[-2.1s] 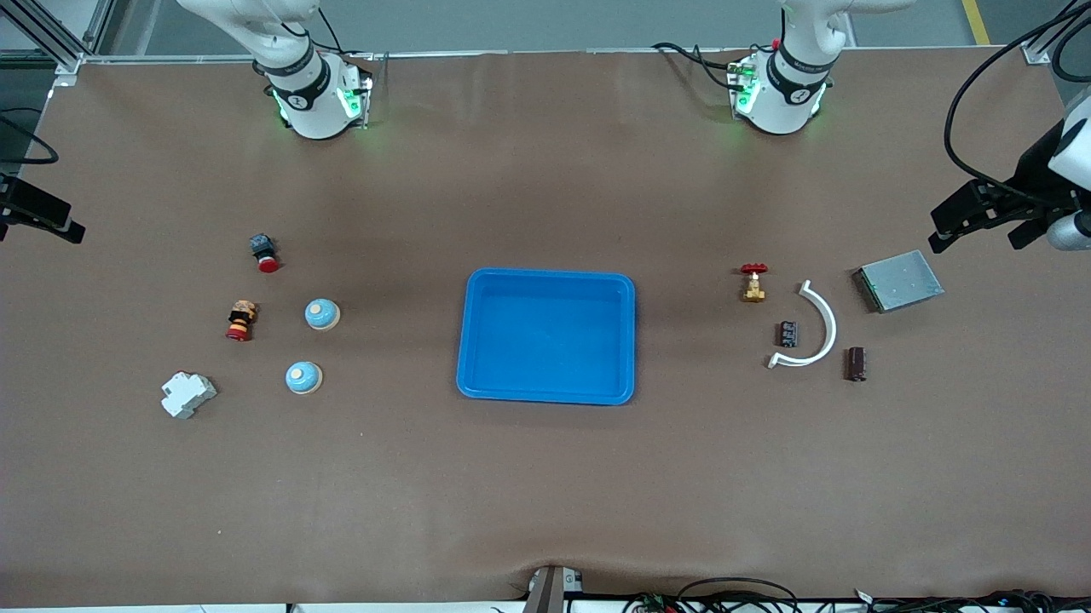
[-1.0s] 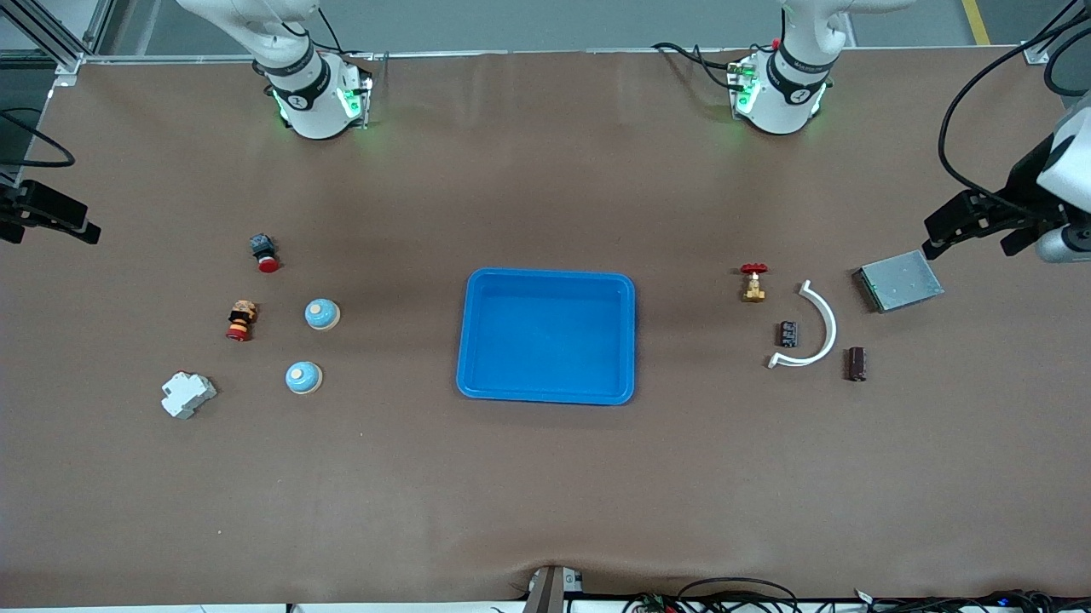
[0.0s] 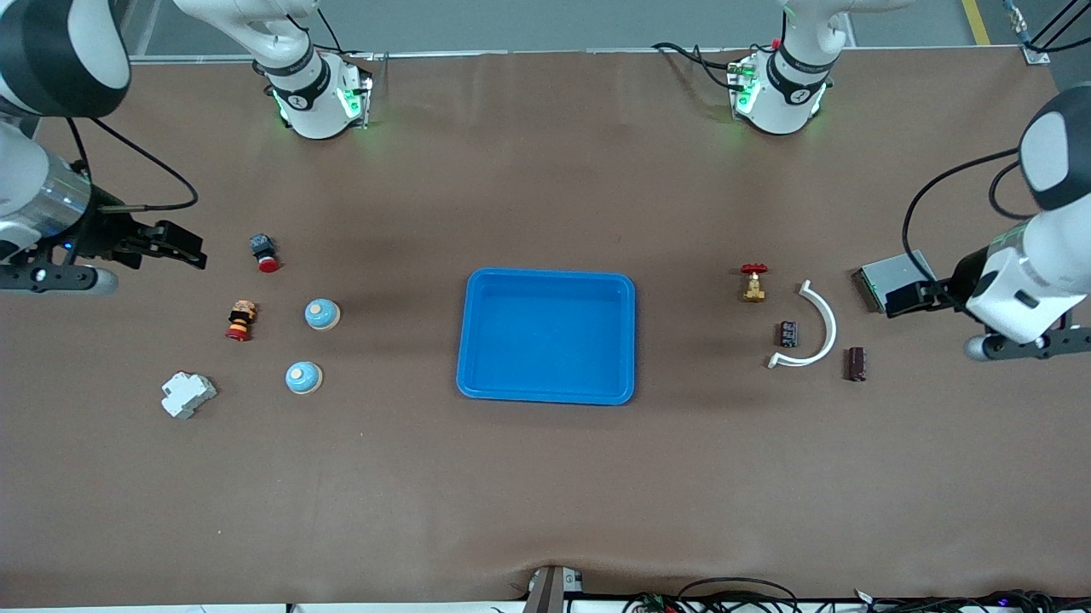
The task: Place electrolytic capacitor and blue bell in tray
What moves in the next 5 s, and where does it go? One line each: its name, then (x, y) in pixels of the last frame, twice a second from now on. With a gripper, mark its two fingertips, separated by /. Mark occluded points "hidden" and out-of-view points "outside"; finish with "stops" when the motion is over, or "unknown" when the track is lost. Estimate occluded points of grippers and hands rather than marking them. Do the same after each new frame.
light blue bell: (322, 313) (322, 313) (322, 313) (322, 313) (322, 313) (322, 313) (323, 314) (340, 316) (381, 312) (437, 310) (479, 315)
robot's left gripper: (890, 312)/(951, 306) (896, 337)/(954, 335) (878, 356)/(932, 354) (865, 368)/(917, 366) (849, 378)/(897, 376) (842, 373)/(889, 371) (838, 368)/(883, 365) (837, 365)/(881, 362) (838, 365)/(882, 362) (843, 364)/(870, 362) (849, 365)/(864, 364)
robot's right gripper: (140, 263)/(200, 263) (203, 276)/(255, 277) (245, 284)/(293, 286) (275, 303)/(319, 305) (297, 311)/(339, 313) (303, 314)/(344, 316) (309, 316)/(341, 318) (313, 318)/(342, 319) (369, 310)/(398, 314) (426, 303)/(454, 313) (464, 306)/(491, 319)

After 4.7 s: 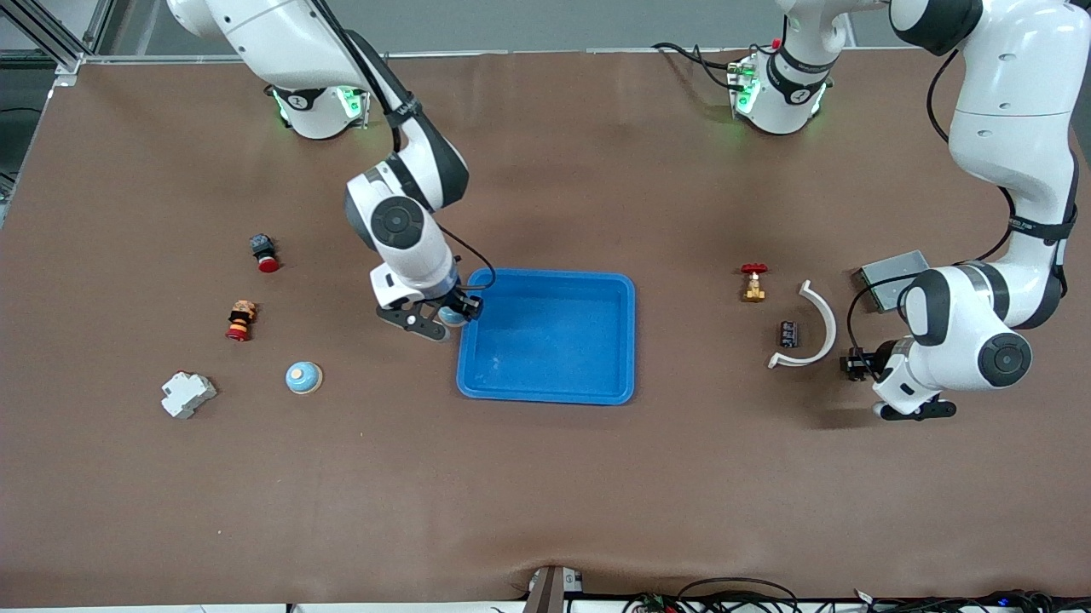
light blue bell: (452, 312) (491, 317) (497, 316) (504, 316) stops
dark brown electrolytic capacitor: (856, 363) (861, 368) (871, 376) (840, 379) (753, 367) (679, 348) (625, 322) hidden hidden hidden hidden
robot's left gripper: (844, 364)/(868, 362) (852, 368)/(866, 367) (872, 377)/(887, 376) (836, 380)/(852, 375) (746, 366)/(760, 357) (684, 343)/(697, 333) (632, 316)/(646, 308) (600, 305)/(614, 299) (583, 310)/(597, 304) stops
robot's right gripper: (440, 306)/(468, 316) (473, 305)/(499, 319) (481, 302)/(506, 317) (493, 302)/(517, 317) (497, 305)/(522, 320) (495, 303)/(526, 323) (477, 306)/(516, 328) (408, 330)/(455, 343) (315, 352)/(366, 355) (251, 369)/(300, 364) (251, 378)/(300, 373)

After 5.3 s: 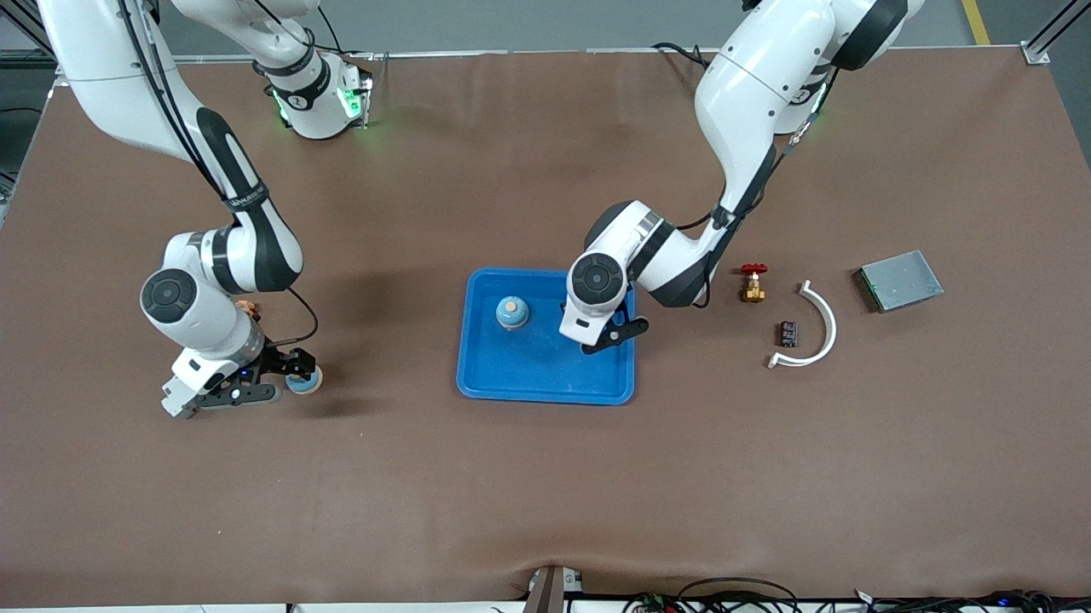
light blue bell: (303, 376) (303, 376) (304, 377) (306, 378) (331, 377) (388, 375) (456, 367) (483, 365) (497, 363) (502, 360) (505, 357)
robot's left gripper: (588, 303)/(601, 297) (587, 301)/(600, 295) (584, 314)/(621, 297) (638, 316)/(687, 302) (721, 326)/(778, 322) (808, 345)/(866, 348) (807, 350)/(860, 355) (793, 342)/(843, 347) (785, 336)/(835, 340) (772, 331)/(819, 334) (766, 329)/(812, 332)
robot's right gripper: (257, 382)/(304, 376) (268, 382)/(313, 377) (276, 378)/(320, 373) (284, 377)/(325, 373) (298, 380)/(328, 377) (370, 371)/(401, 376) (447, 354)/(476, 365) (481, 353)/(508, 366) (484, 351)/(511, 364) (490, 345)/(516, 359) (494, 344)/(520, 358)

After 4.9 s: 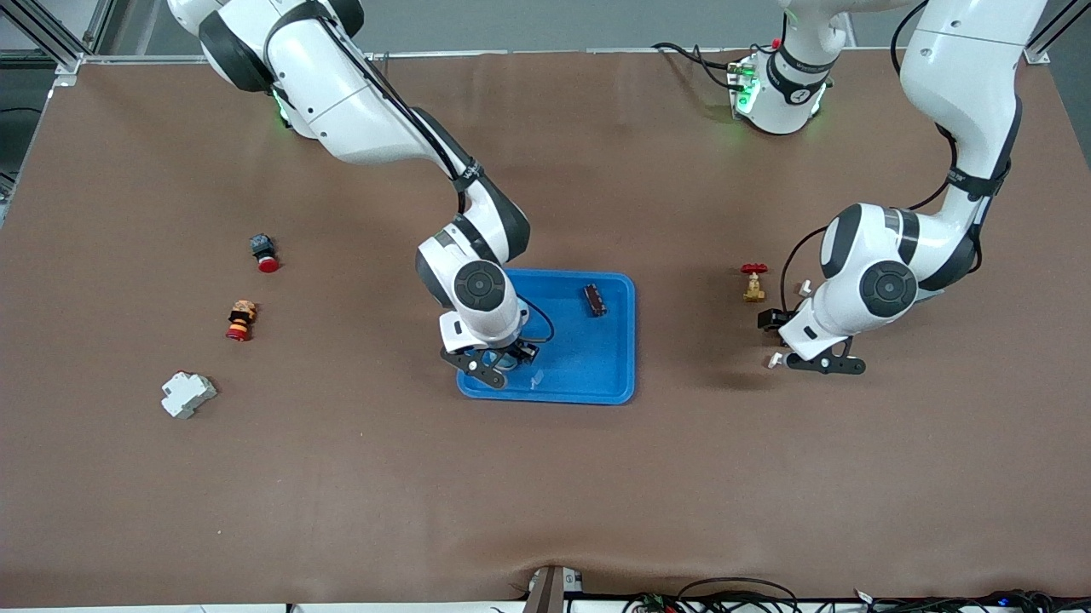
black electrolytic capacitor: (788, 334) hidden hidden hidden hidden (781, 337) (759, 342) (701, 353) (639, 348) (589, 335) hidden
robot's left gripper: (768, 327)/(814, 331) (762, 333)/(807, 337) (761, 336)/(805, 339) (763, 337)/(806, 339) (773, 338)/(791, 339) (775, 345)/(792, 345) (756, 345)/(774, 341) (701, 351)/(716, 341) (639, 347)/(653, 336) (589, 330)/(602, 320) (592, 332)/(605, 322)
robot's right gripper: (494, 344)/(520, 358) (493, 342)/(522, 358) (486, 343)/(524, 363) (452, 349)/(495, 368) (378, 366)/(429, 379) (266, 386)/(321, 390) (171, 373)/(231, 372) (120, 333)/(187, 333) (66, 278)/(139, 280) (40, 238)/(116, 241) (41, 236)/(116, 241)

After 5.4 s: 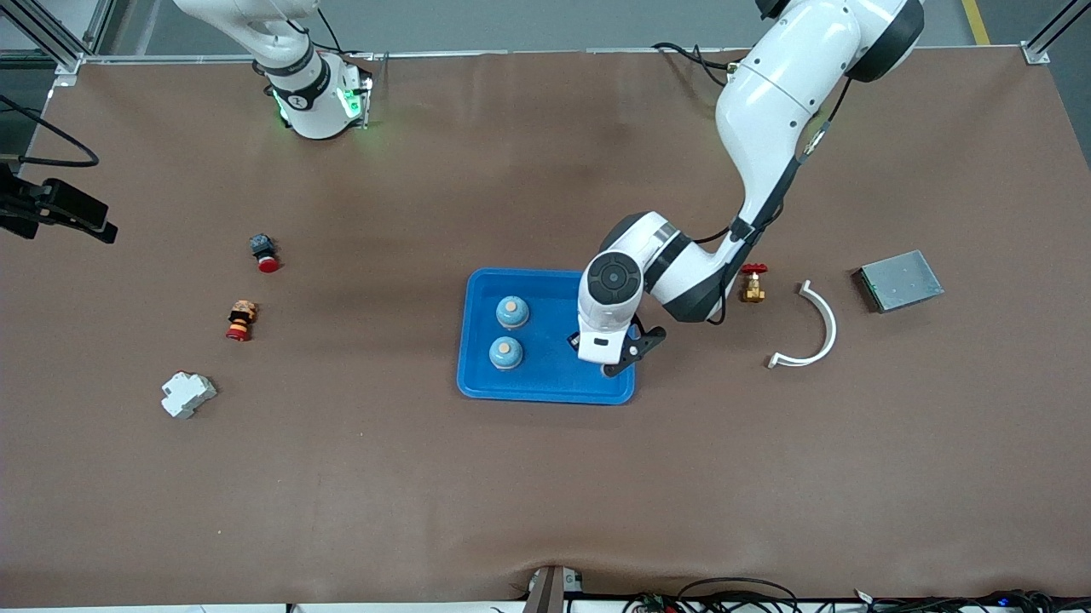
robot's left gripper: (591, 338)/(604, 328) (594, 343)/(607, 334) (595, 346)/(608, 337) (586, 356)/(618, 333) (632, 391)/(669, 361) (731, 422)/(773, 394) (850, 433)/(899, 416) (900, 402)/(957, 395) (929, 377)/(995, 372) (936, 379)/(1002, 374) (956, 364)/(1027, 361)

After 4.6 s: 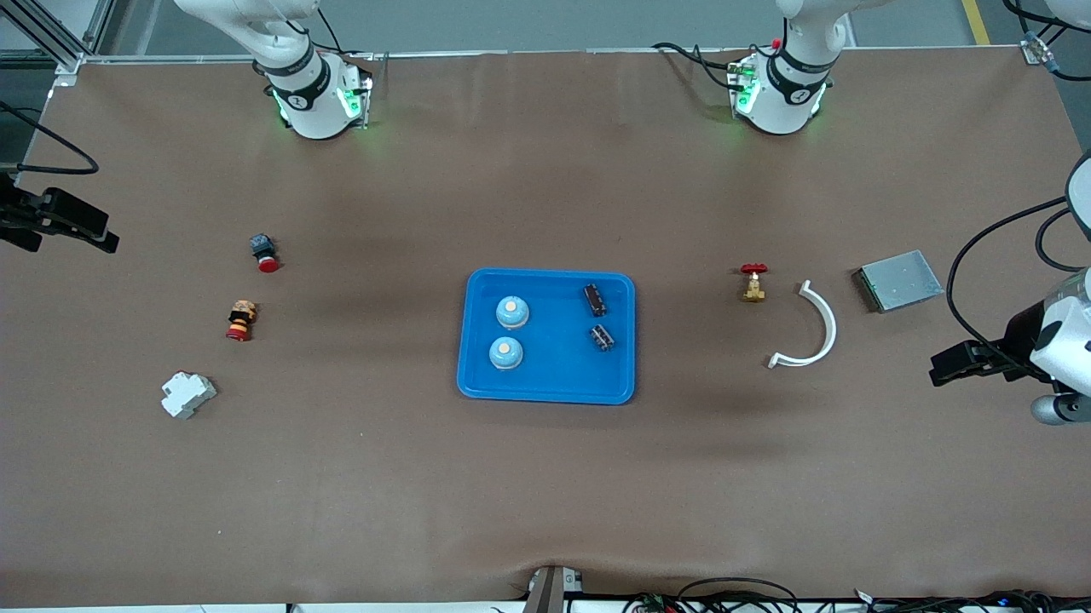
robot's left gripper: (936, 380)/(1002, 375) (953, 359)/(1024, 356) (934, 313)/(1011, 312) (926, 281)/(1004, 283) (917, 273)/(995, 274) (948, 272)/(1026, 270) (998, 276)/(1071, 269) (946, 272)/(1020, 270) (952, 274)/(1025, 271) (944, 269)/(1017, 266) (934, 263)/(1007, 261)

